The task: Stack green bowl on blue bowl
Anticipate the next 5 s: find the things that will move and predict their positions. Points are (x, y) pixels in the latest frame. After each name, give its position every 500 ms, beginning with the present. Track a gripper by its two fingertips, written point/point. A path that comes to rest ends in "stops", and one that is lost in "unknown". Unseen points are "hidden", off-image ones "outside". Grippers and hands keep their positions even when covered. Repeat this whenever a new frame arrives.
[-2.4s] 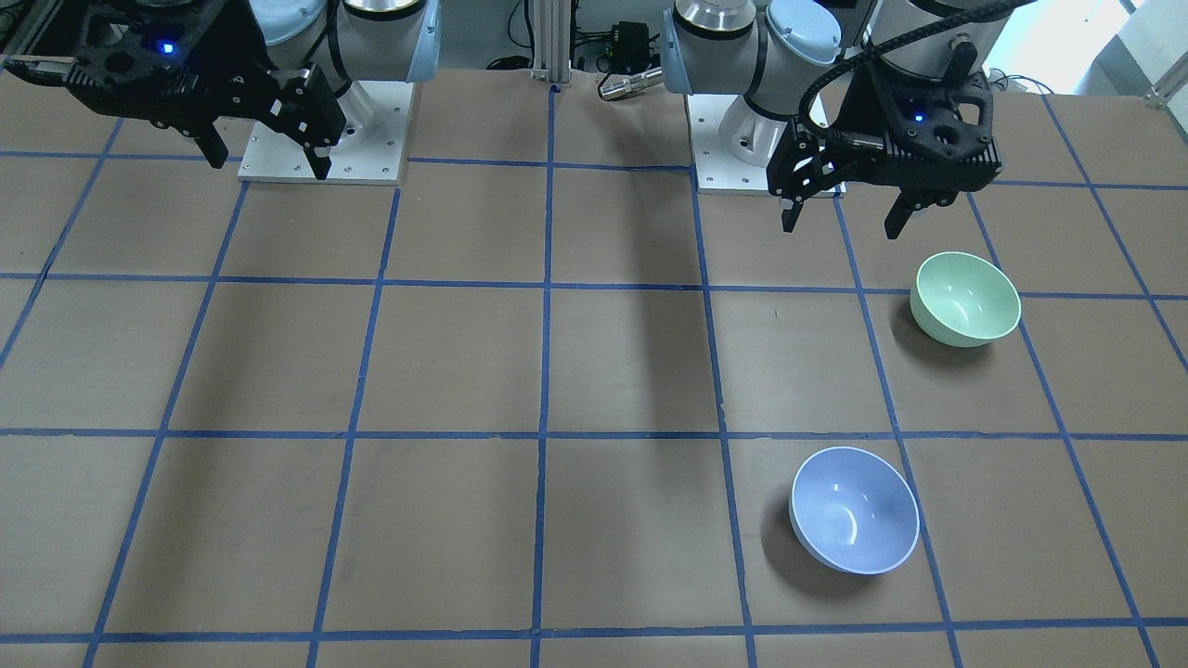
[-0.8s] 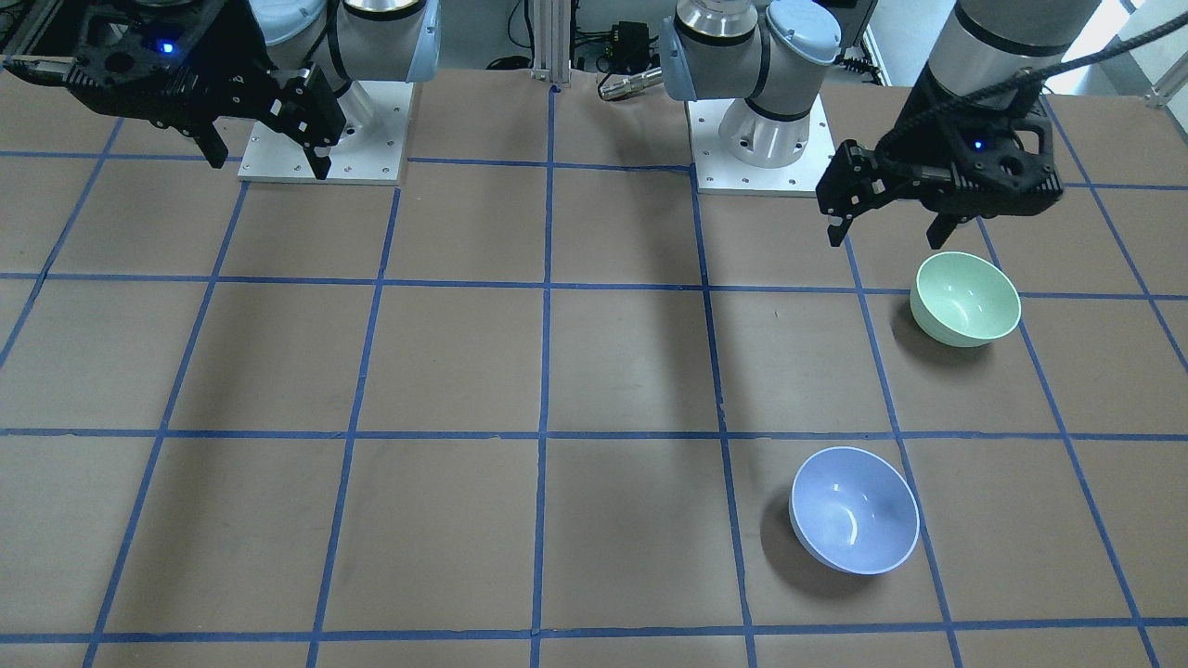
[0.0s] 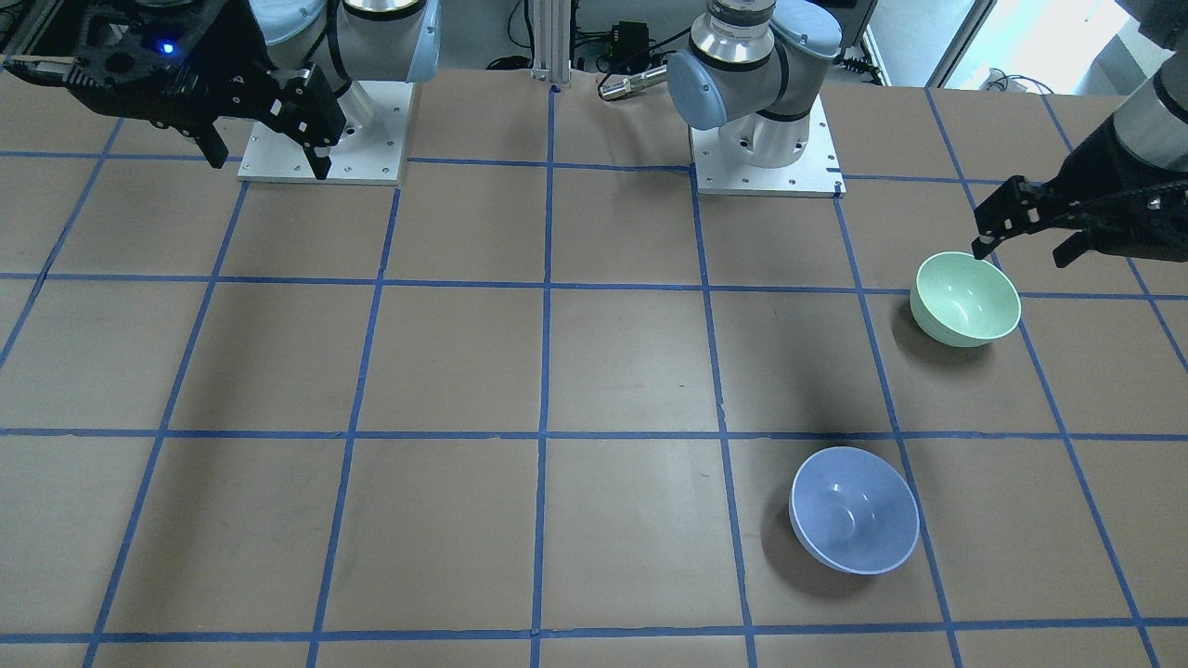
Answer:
green bowl: (965, 299) (965, 299) (965, 299) (965, 299) (965, 299) (965, 299) (965, 299) (965, 298) (967, 293) (981, 297) (995, 300)
robot's left gripper: (1051, 262)/(976, 254) (1088, 273)/(1024, 262) (1087, 285)/(1028, 275) (1064, 298)/(1012, 289) (1036, 307)/(985, 299) (1022, 307)/(974, 299) (1010, 305)/(965, 297) (1003, 306)/(962, 299) (984, 307)/(975, 305) (990, 308)/(985, 307) (1016, 314)/(1012, 314)

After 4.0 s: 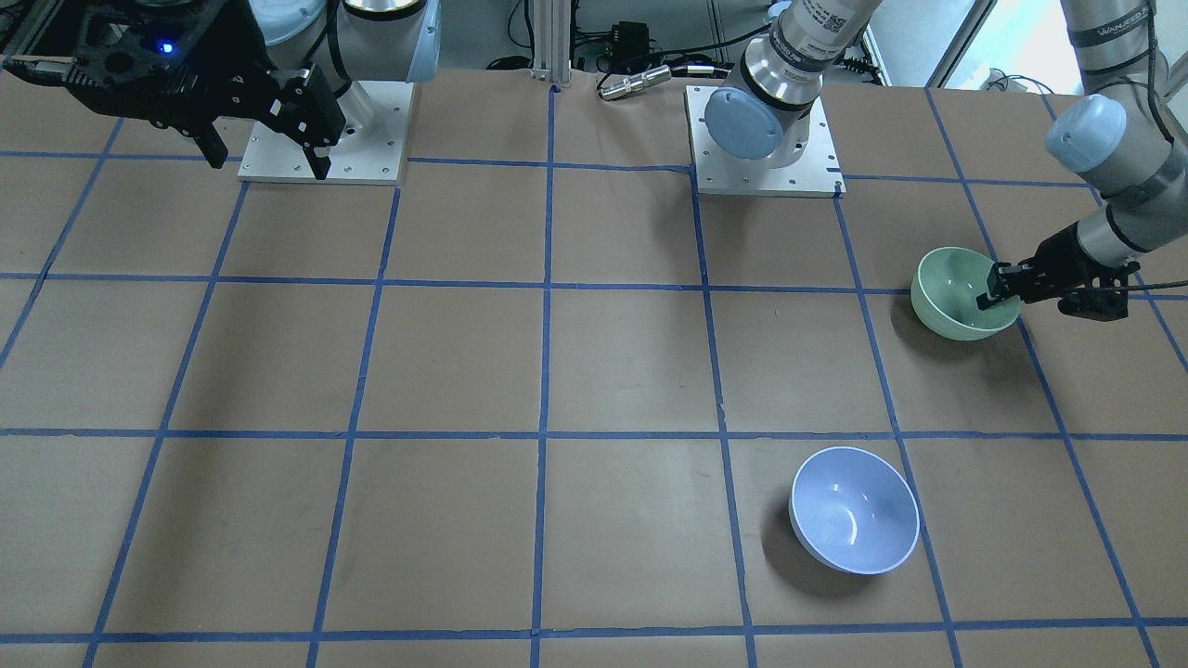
green bowl: (967, 293) (981, 297) (995, 301) (993, 318) (974, 349) (946, 409) (919, 468) (899, 503) (887, 517) (881, 513) (872, 510)
robot's left gripper: (983, 307)/(976, 305) (991, 308)/(986, 307) (1016, 314)/(1013, 314) (1037, 315)/(1034, 314) (1002, 350)/(998, 350) (969, 407)/(966, 408) (948, 466)/(944, 467) (920, 508)/(916, 509) (913, 512)/(909, 513) (910, 505)/(907, 506) (910, 498)/(905, 499)

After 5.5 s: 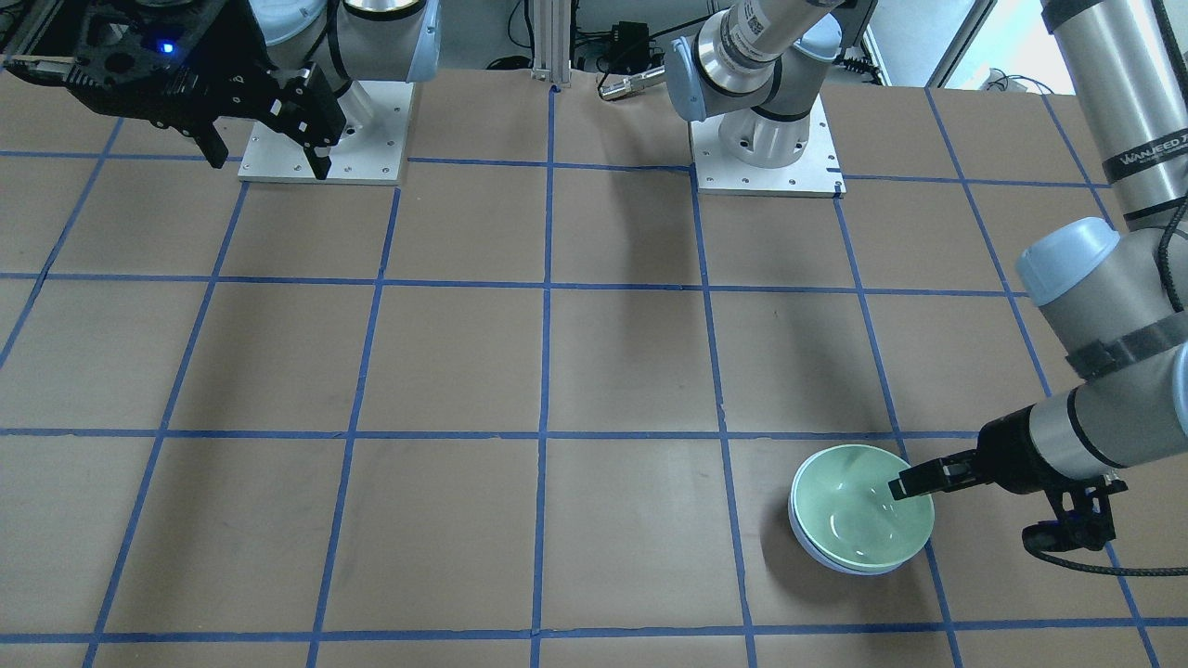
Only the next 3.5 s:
robot's left gripper: (938, 482)/(893, 490) (957, 455)/(899, 463) (929, 407)/(847, 409) (880, 331)/(791, 325) (864, 290)/(771, 280) (867, 266)/(772, 257) stops

